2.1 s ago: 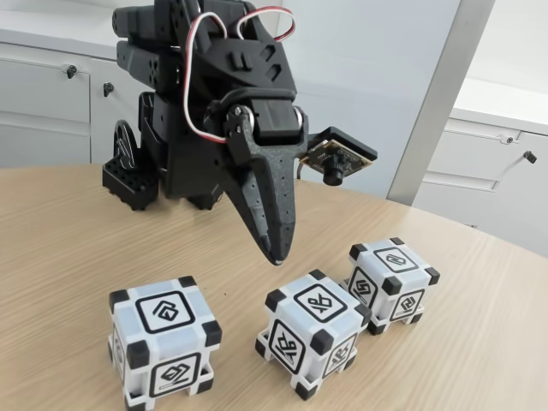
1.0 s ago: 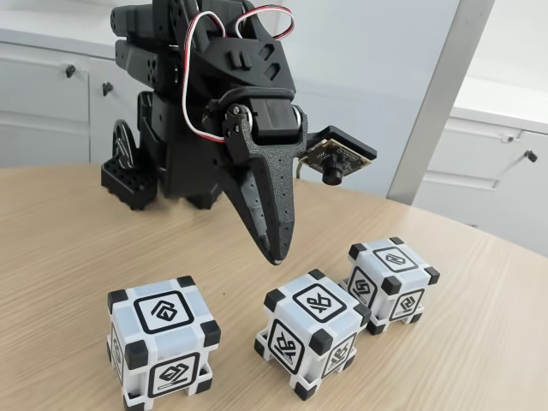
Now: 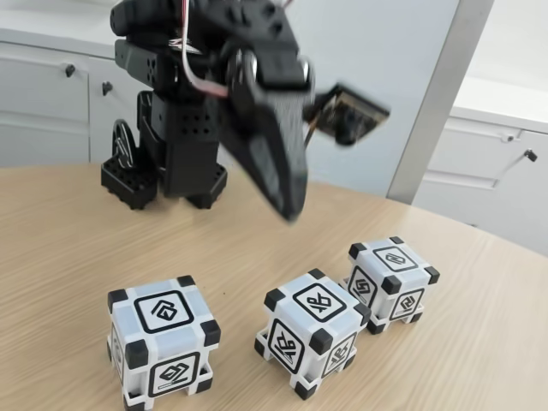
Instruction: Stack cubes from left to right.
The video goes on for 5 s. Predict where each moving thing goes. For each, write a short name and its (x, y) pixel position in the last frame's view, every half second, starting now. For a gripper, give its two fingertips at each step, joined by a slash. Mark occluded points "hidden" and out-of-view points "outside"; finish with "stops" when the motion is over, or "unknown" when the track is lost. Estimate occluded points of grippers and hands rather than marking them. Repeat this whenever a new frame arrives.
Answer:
white cube with black corners and S-shaped symbol: (391, 283) (391, 283) (391, 283) (391, 283) (391, 283) (391, 283) (391, 283) (391, 283) (389, 285) (387, 286) (342, 249)
black robot gripper: (287, 218)/(293, 220) (315, 113)/(352, 105) (341, 140)/(450, 123) (333, 207)/(473, 196) (340, 217)/(460, 200) (348, 228)/(448, 205) (345, 252)/(447, 232) (362, 277)/(462, 252) (355, 279)/(444, 264) (347, 282)/(426, 277) (300, 251)/(389, 255)

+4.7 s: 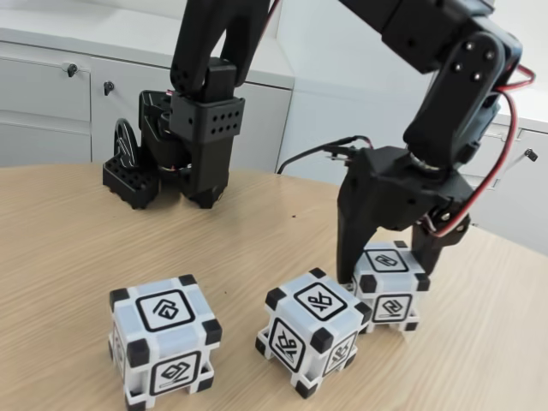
white cube with black corners and S-shaped symbol: (386, 287) (313, 224) (240, 161) (163, 212) (150, 252) (161, 255) (175, 255) (175, 250) (174, 241) (172, 248) (171, 255)
black robot gripper: (344, 283)/(419, 282) (270, 230)/(369, 238) (195, 178)/(319, 194) (148, 218)/(221, 248) (143, 248)/(192, 285) (155, 250)/(204, 286) (169, 249)/(222, 286) (169, 245)/(220, 281) (169, 237)/(218, 273) (168, 243)/(215, 280) (167, 249)/(214, 287)

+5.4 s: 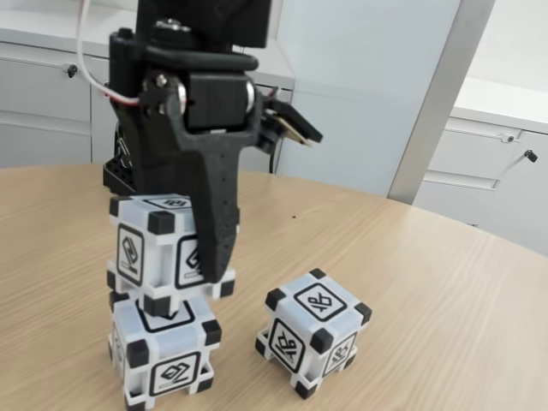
white cube with black corners and S-shaped symbol: (171, 251) (174, 253) (180, 269) stops
white cube with black corners and crossed symbol: (313, 331) (313, 331) (313, 331) (313, 331) (313, 331) (312, 331) (308, 328) (303, 324) (300, 322) (298, 319) (328, 242)
black robot gripper: (167, 246)/(213, 283) (168, 243)/(220, 282) (169, 230)/(245, 266) (185, 194)/(273, 194) (259, 205)/(370, 206) (314, 220)/(438, 226) (286, 250)/(392, 281) (259, 279)/(346, 336) (257, 284)/(333, 344) (262, 283)/(328, 341) (273, 218)/(360, 237)

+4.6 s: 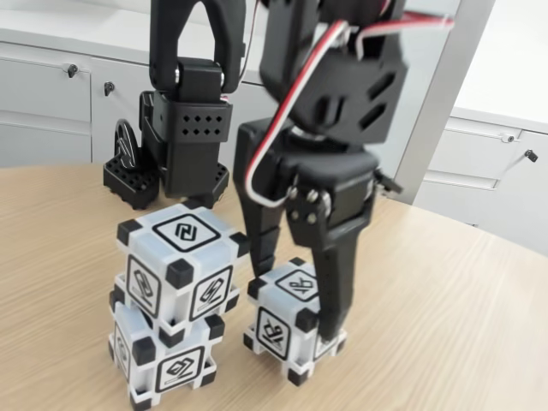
white cube with black corners and crossed symbol: (297, 319) (336, 223) (402, 31) (345, 27) (249, 77) (189, 113) (181, 131) (174, 149) (171, 159) stops
black robot gripper: (263, 283)/(327, 340) (275, 202)/(368, 211) (302, 13)/(422, 0) outside outside (156, 93)/(198, 95) (153, 110)/(191, 117) (149, 128)/(185, 139) (149, 138)/(182, 151) (153, 137)/(184, 151) (155, 139)/(185, 153)

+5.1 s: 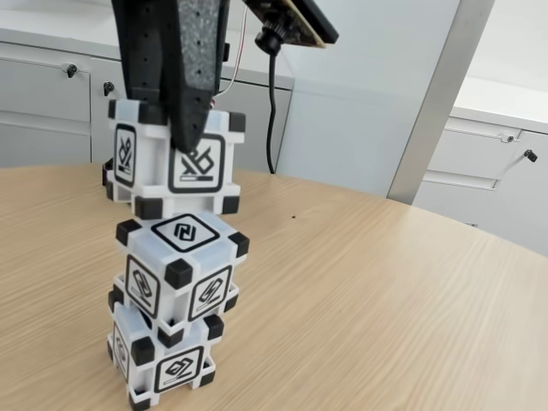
white cube with black corners and crossed symbol: (175, 159) (176, 159) (170, 164) (194, 145) (217, 127) (217, 140) (194, 143) (182, 169) (170, 173) (174, 177) (182, 183)
black robot gripper: (155, 140)/(186, 153) (155, 140)/(187, 154) (150, 141)/(181, 156) (169, 125)/(209, 135) (188, 108)/(237, 114) (188, 122)/(237, 129) (168, 122)/(207, 132) (160, 146)/(193, 156) (159, 155)/(196, 171) (161, 154)/(203, 168) (173, 111)/(220, 104)

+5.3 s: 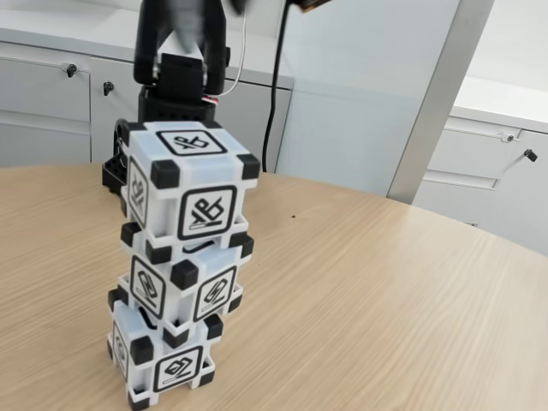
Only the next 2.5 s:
black robot gripper: (188, 50)/(239, 13) (245, 89)/(281, 64) (301, 127)/(323, 115) (317, 165)/(332, 159) (307, 202)/(318, 198) (296, 238)/(305, 237)

